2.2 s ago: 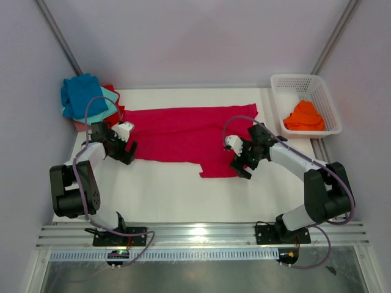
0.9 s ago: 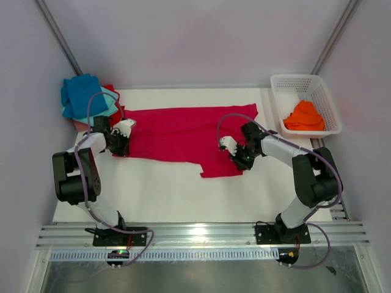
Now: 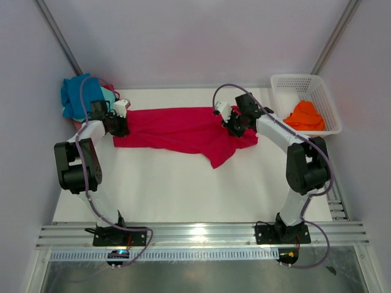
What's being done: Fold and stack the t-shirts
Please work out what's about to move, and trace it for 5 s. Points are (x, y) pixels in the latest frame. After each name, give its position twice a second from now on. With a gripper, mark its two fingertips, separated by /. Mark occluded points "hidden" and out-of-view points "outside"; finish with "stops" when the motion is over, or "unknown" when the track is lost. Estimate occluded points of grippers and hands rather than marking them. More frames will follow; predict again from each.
crimson t-shirt: (189, 131) (188, 123) stops
robot's left gripper: (130, 133)/(130, 133) (130, 110)/(130, 110) (135, 111)/(135, 111) (139, 112)/(139, 112) (137, 112)/(137, 112) (137, 112)/(137, 112) (143, 114)/(143, 114) (138, 110)/(153, 118) (140, 114)/(156, 122) (146, 116)/(161, 123) (149, 117)/(163, 124)
robot's right gripper: (230, 134)/(230, 134) (230, 119)/(230, 119) (234, 111)/(234, 111) (233, 113)/(233, 113) (236, 110)/(236, 110) (234, 114)/(249, 104) (227, 121)/(240, 106) (221, 135)/(231, 119) (222, 139)/(231, 123) (221, 135)/(231, 120) (221, 131)/(232, 117)

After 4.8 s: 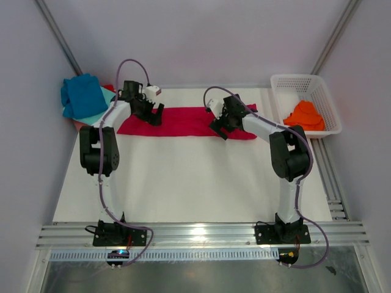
robot's left gripper: (147, 117)/(162, 124) (151, 117)/(164, 123) (152, 120)/(165, 126) (153, 121)/(166, 126) (152, 123)/(165, 128) (144, 123)/(159, 131) (143, 115)/(159, 123) (144, 115)/(159, 122) (139, 117)/(155, 123) (136, 117)/(152, 122) (133, 115)/(151, 119)
robot's right gripper: (221, 134)/(231, 119) (222, 126)/(234, 112) (218, 109)/(231, 95) (220, 102)/(233, 90) (228, 84)/(244, 74) (228, 127)/(243, 113) (230, 139)/(243, 126) (234, 127)/(249, 116) (242, 127)/(258, 117) (244, 127)/(260, 117) (238, 123)/(254, 113)

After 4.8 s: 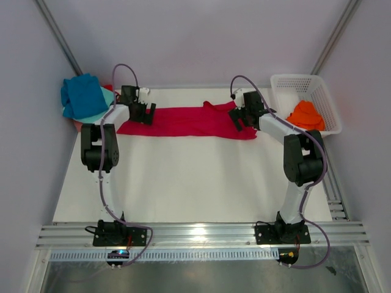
crimson t-shirt: (189, 121) (189, 121) (189, 121) (189, 121) (189, 121) (189, 121) (189, 120) (189, 124) (191, 131) (193, 139) (197, 146)
robot's left gripper: (135, 119)/(152, 123) (131, 105)/(149, 109) (133, 112)/(151, 117) (138, 117)/(154, 121) (139, 121)/(155, 124) (140, 121)/(156, 125) (142, 125)/(157, 129) (145, 138)/(159, 144) (157, 153)/(169, 162) (157, 169)/(166, 179) (169, 179)/(177, 192)
robot's right gripper: (239, 125)/(256, 115) (233, 123)/(249, 113) (234, 125)/(249, 115) (235, 123)/(250, 113) (234, 128)/(249, 118) (234, 129)/(249, 119) (235, 125)/(251, 116) (236, 122)/(250, 112) (236, 121)/(251, 111) (236, 116)/(250, 105) (234, 115)/(248, 104)

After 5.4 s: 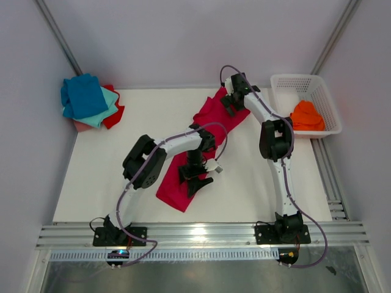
crimson t-shirt: (202, 150) (208, 153) (214, 155) stops
robot's left gripper: (183, 186)/(190, 198) (197, 195)/(203, 209) (212, 195)/(218, 210) (212, 203)/(217, 217) (213, 203)/(218, 218) (223, 193)/(227, 210) (211, 165)/(218, 185) (188, 143)/(199, 162) (191, 172)/(195, 187) (188, 192)/(192, 201) (195, 196)/(199, 210)
robot's right gripper: (233, 114)/(247, 104) (232, 112)/(246, 102) (225, 111)/(239, 101) (223, 111)/(236, 100) (223, 110)/(237, 99) (222, 101)/(236, 90) (215, 89)/(231, 77) (235, 154)/(247, 136) (241, 168)/(253, 151) stops

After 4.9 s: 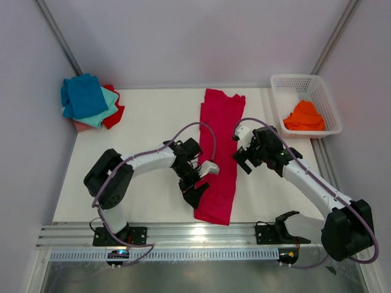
robot's left gripper: (193, 195)/(197, 208) (197, 197)/(201, 211) (202, 205)/(205, 219) (203, 205)/(206, 216) (205, 210)/(205, 210) (204, 209)/(204, 209) (207, 211)/(207, 211) (207, 214)/(207, 214) (208, 212)/(211, 218) (205, 182)/(213, 199) (188, 164)/(193, 184)
robot's right gripper: (241, 165)/(254, 149) (241, 164)/(254, 149) (242, 164)/(255, 149) (243, 164)/(257, 148) (242, 164)/(256, 148) (244, 158)/(260, 143) (250, 152)/(267, 139) (253, 151)/(271, 138) (257, 149)/(276, 138) (266, 146)/(287, 138) (266, 146)/(287, 138)

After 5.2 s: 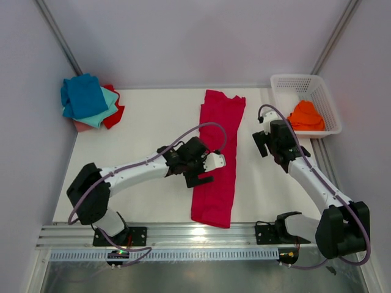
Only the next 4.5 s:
robot's left gripper: (194, 161)/(198, 182) (193, 185)/(189, 208) (200, 202)/(194, 225) (212, 205)/(206, 228) (218, 212)/(212, 235) (218, 218)/(213, 240) (218, 218)/(215, 239) (218, 217)/(216, 231) (219, 223)/(219, 223) (220, 218)/(220, 218)
robot's right gripper: (266, 147)/(287, 138) (246, 155)/(260, 140) (248, 158)/(264, 143) (250, 157)/(266, 144) (250, 156)/(266, 143) (250, 156)/(266, 143) (250, 156)/(267, 143) (250, 156)/(267, 143) (252, 154)/(270, 141) (258, 148)/(278, 137)

